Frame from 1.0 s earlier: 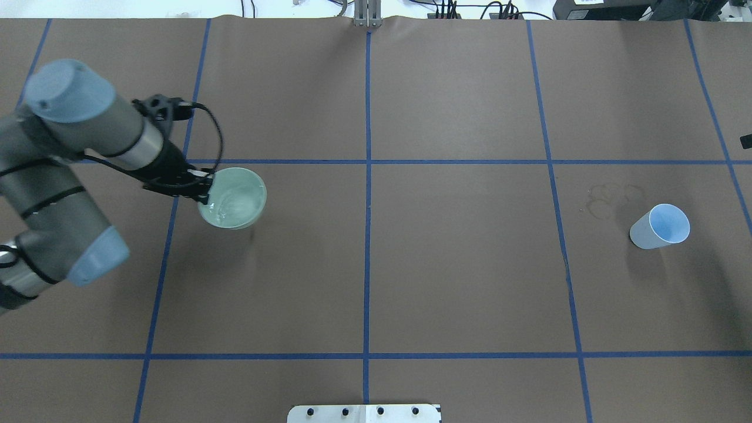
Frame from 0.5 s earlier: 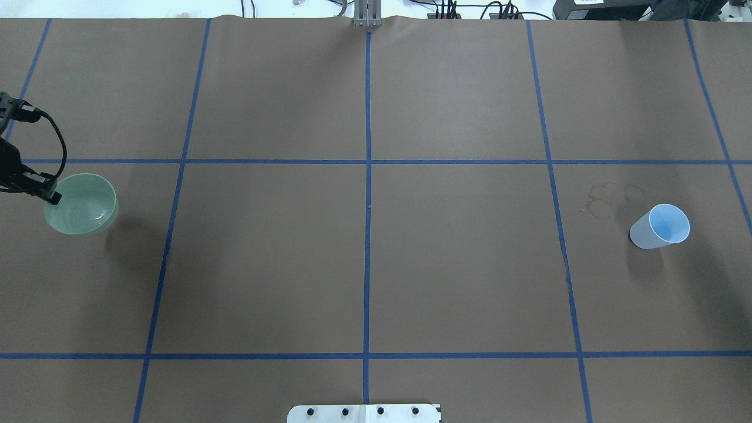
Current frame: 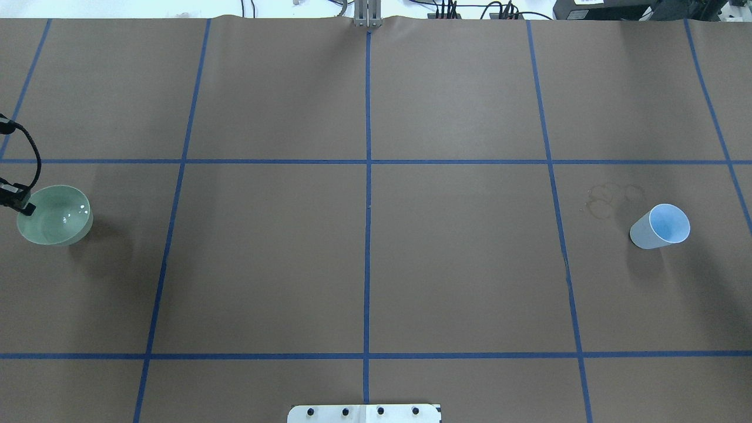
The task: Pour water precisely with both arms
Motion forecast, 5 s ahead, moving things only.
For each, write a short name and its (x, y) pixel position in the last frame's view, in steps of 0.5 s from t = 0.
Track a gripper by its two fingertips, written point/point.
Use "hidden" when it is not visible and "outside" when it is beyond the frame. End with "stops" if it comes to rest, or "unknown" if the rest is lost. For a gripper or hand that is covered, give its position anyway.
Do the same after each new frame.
robot's left gripper: (27, 211)/(28, 211) (21, 218)/(23, 219) outside/(24, 198) outside outside outside outside outside outside stops

